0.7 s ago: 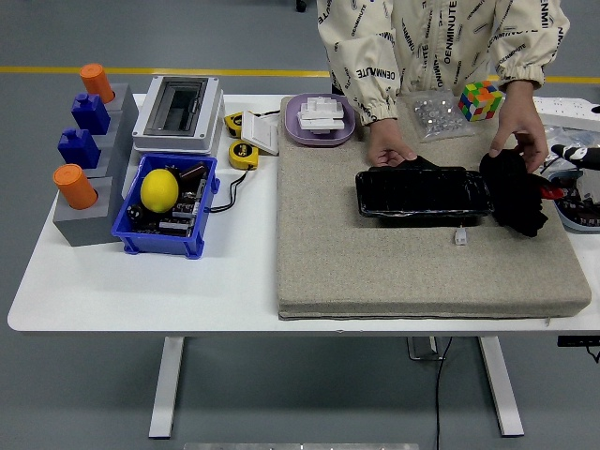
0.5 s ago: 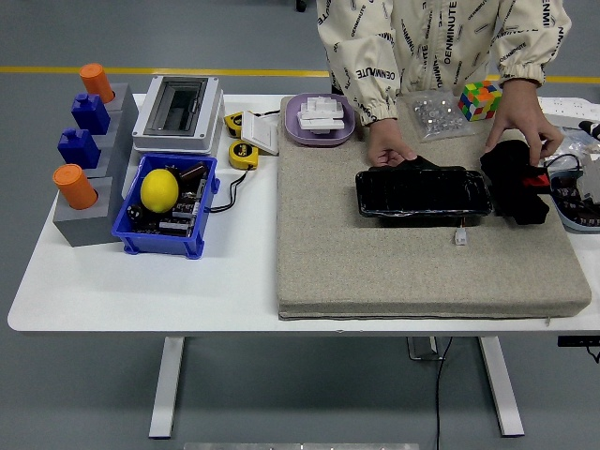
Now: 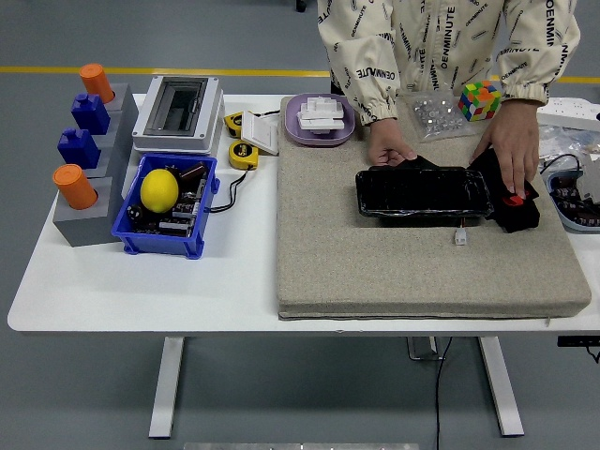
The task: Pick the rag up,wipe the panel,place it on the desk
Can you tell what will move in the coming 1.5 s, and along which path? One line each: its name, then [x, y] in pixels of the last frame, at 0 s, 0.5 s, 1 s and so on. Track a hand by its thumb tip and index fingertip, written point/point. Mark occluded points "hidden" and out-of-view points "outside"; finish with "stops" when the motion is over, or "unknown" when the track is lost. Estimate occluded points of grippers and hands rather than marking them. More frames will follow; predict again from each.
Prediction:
black rag with red tag: [505, 189] [516, 191] [534, 222] [533, 223]
human hand on the right: [472, 160]/[512, 192] [485, 155]/[506, 170] [495, 187]/[525, 204] [499, 185]/[523, 207]

